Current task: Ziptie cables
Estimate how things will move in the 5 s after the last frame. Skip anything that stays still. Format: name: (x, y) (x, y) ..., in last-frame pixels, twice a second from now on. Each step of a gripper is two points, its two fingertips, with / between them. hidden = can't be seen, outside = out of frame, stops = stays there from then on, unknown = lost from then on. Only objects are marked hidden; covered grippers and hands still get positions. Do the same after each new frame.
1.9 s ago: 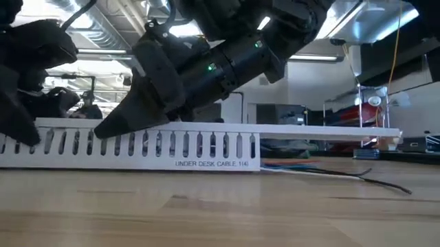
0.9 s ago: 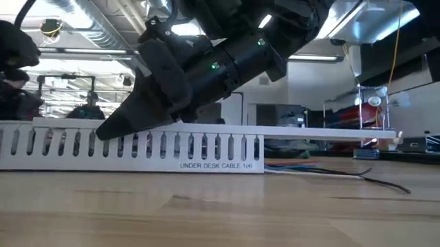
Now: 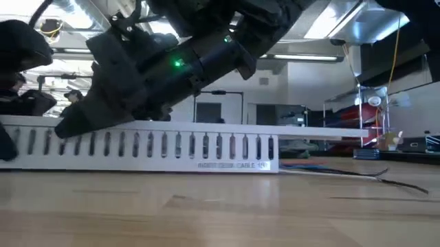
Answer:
white slotted cable duct: (93, 147) (99, 148) (105, 148) (111, 149) (111, 149) (108, 147) (113, 146) (133, 150) (131, 144) (137, 146) (141, 150)
white duct cover: (180, 127) (185, 128) (190, 129) (195, 130) (195, 130) (192, 128) (179, 124) (196, 128) (195, 125) (199, 128) (202, 130)
bundle of colored cables: (185, 159) (189, 159) (193, 160) (197, 160) (197, 160) (197, 159) (208, 158) (224, 161) (220, 157) (224, 159) (228, 161)
left gripper: (12, 159)/(26, 147) (8, 148)/(23, 140) (4, 137)/(20, 132) (0, 126)/(16, 125) (0, 140)/(3, 136) (0, 150)/(0, 142) (0, 152)/(8, 143) (28, 150)/(43, 143) (28, 140)/(44, 134) (12, 130)/(44, 129) (1, 136)/(29, 133)
right gripper: (57, 134)/(77, 132) (65, 135)/(84, 133) (73, 137)/(92, 134) (80, 138)/(99, 134) (81, 138)/(100, 134) (72, 136)/(91, 133) (60, 133)/(81, 131) (76, 137)/(95, 134) (76, 130)/(95, 128) (80, 135)/(99, 132) (84, 139)/(102, 136)

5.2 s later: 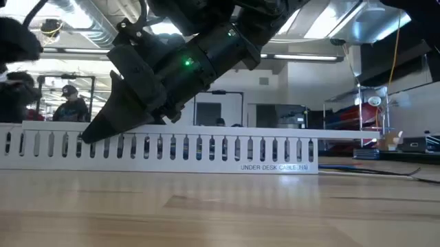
white slotted cable duct: (141, 150) (139, 149) (138, 148) (148, 150) (178, 150) (176, 150) (173, 150) (168, 149) (166, 148) (172, 149) (171, 148)
white duct cover: (201, 130) (195, 129) (188, 127) (192, 130) (226, 132) (225, 132) (222, 132) (209, 130) (196, 128) (204, 131) (202, 130)
bundle of colored cables: (228, 161) (228, 160) (228, 159) (235, 160) (258, 160) stops
left gripper: (0, 141)/(19, 137) (0, 145)/(20, 139) (0, 149)/(21, 142) (18, 150)/(34, 143) (44, 118)/(82, 126) (5, 138)/(43, 135) (19, 144)/(41, 140) (27, 141)/(43, 139) (15, 139)/(39, 136) (3, 134)/(42, 129) (4, 135)/(39, 131)
right gripper: (84, 139)/(102, 136) (74, 138)/(94, 135) (65, 136)/(85, 133) (72, 138)/(91, 134) (120, 143)/(135, 138) (116, 143)/(132, 138) (112, 143)/(128, 138) (96, 141)/(114, 137) (81, 139)/(100, 136) (93, 142)/(110, 137) (90, 141)/(108, 136)

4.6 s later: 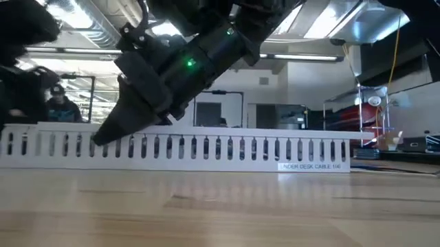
white slotted cable duct: (173, 149) (171, 148) (169, 148) (167, 148) (167, 148) (178, 148) (192, 148) (188, 146) (185, 147) (183, 148) (180, 148)
white duct cover: (206, 131) (202, 130) (198, 129) (193, 128) (185, 129) (196, 131) (207, 132) (203, 129) (197, 129) (191, 130) (186, 130)
bundle of colored cables: (256, 159) (255, 159) (253, 159) (252, 158) (252, 158) (258, 159) (267, 159) (263, 158) (262, 158) stops
left gripper: (0, 132)/(43, 128) (5, 135)/(38, 132) (9, 138)/(33, 135) (14, 141)/(29, 139) (19, 141)/(34, 139) (15, 140)/(36, 138) (4, 139)/(33, 136) (25, 138)/(40, 136) (26, 140)/(41, 138) (27, 143)/(43, 140) (28, 145)/(44, 141)
right gripper: (95, 142)/(112, 137) (89, 141)/(107, 136) (83, 139)/(101, 135) (76, 138)/(95, 135) (69, 139)/(88, 135) (84, 141)/(102, 137) (97, 143)/(113, 138) (92, 139)/(109, 134) (84, 139)/(102, 135) (77, 140)/(95, 135) (69, 140)/(88, 136)

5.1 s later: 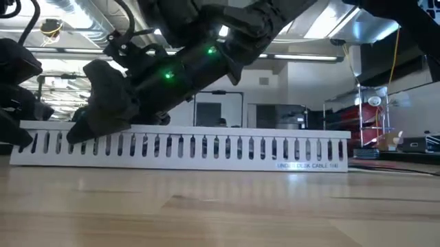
white slotted cable duct: (180, 148) (180, 148) (181, 140) (192, 144) (202, 149) (199, 149) (194, 148) (193, 148) (194, 148) (196, 148) (202, 149)
white duct cover: (186, 130) (186, 130) (188, 122) (197, 127) (206, 132) (204, 132) (199, 131) (198, 131) (196, 129) (195, 129) (200, 131)
bundle of colored cables: (258, 158) (256, 158) (256, 154) (266, 156) (275, 158) (272, 158) (269, 158) (269, 158) (271, 158) (272, 158) (276, 158)
left gripper: (28, 145)/(44, 141) (34, 147)/(47, 142) (25, 130)/(43, 130) (19, 134)/(45, 132) (14, 139)/(48, 133) (27, 141)/(49, 138) (26, 145)/(47, 142) (32, 146)/(49, 144) (39, 150)/(52, 146) (43, 150)/(54, 146) (51, 150)/(59, 146)
right gripper: (69, 140)/(88, 136) (73, 141)/(91, 137) (80, 126)/(98, 125) (90, 134)/(107, 131) (99, 141)/(115, 137) (97, 142)/(114, 138) (92, 142)/(110, 137) (91, 142)/(108, 137) (89, 141)/(106, 137) (86, 141)/(104, 137) (91, 141)/(108, 137)

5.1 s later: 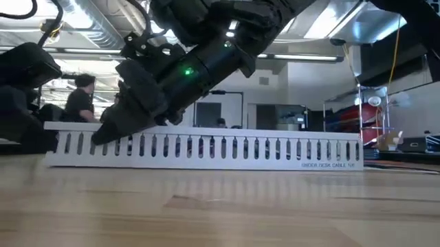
white slotted cable duct: (204, 149) (213, 149) (214, 149) (215, 149) (218, 149) (220, 150) (215, 150) (214, 150) (215, 150) stops
white duct cover: (201, 131) (211, 132) (213, 132) (214, 132) (216, 133) (218, 133) (214, 133) (213, 132) (215, 132) stops
bundle of colored cables: (277, 158) (284, 158) (285, 158) (287, 158) (289, 159) (291, 159) (289, 159) (288, 159) (288, 159) stops
left gripper: (54, 150)/(60, 146) (44, 161)/(59, 160) (13, 161)/(42, 164) (40, 139)/(54, 142) (54, 136)/(63, 137) (62, 139)/(69, 138) (55, 154)/(64, 149) (47, 161)/(60, 155) (48, 162)/(61, 156) (50, 163)/(63, 157) (62, 156)/(74, 150)
right gripper: (93, 141)/(110, 137) (104, 142)/(120, 138) (136, 100)/(150, 106) (285, 104)/(293, 101) (346, 134)/(346, 127) (378, 167)/(369, 158) (378, 167)/(369, 158) (377, 167)/(368, 158) (377, 167)/(368, 158) (380, 168)/(370, 158) (378, 162)/(367, 154)

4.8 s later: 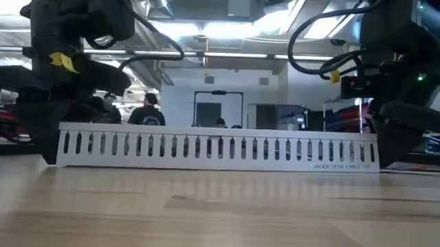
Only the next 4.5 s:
white slotted cable duct: (218, 150) (220, 150) (222, 150) (224, 150) (212, 149) stops
white duct cover: (218, 132) (220, 132) (221, 133) (223, 133) (212, 134) stops
bundle of colored cables: (291, 159) (293, 159) (294, 159) (295, 159) (272, 158) (256, 157) stops
left gripper: (51, 165)/(63, 158) (79, 144)/(89, 139) (106, 123)/(115, 119) (134, 102)/(141, 100) (121, 133)/(132, 131) (128, 131)/(137, 129) (124, 89)/(118, 92) (111, 32)/(85, 47) (113, 31)/(81, 60) (115, 46)/(84, 73)
right gripper: (382, 168)/(372, 158) (372, 154)/(359, 146) (362, 140)/(347, 134) (352, 126)/(334, 122) (317, 143)/(306, 136) (295, 143)/(289, 136) (294, 99)/(307, 100) (303, 47)/(340, 61) (325, 57)/(356, 80) (339, 60)/(367, 89)

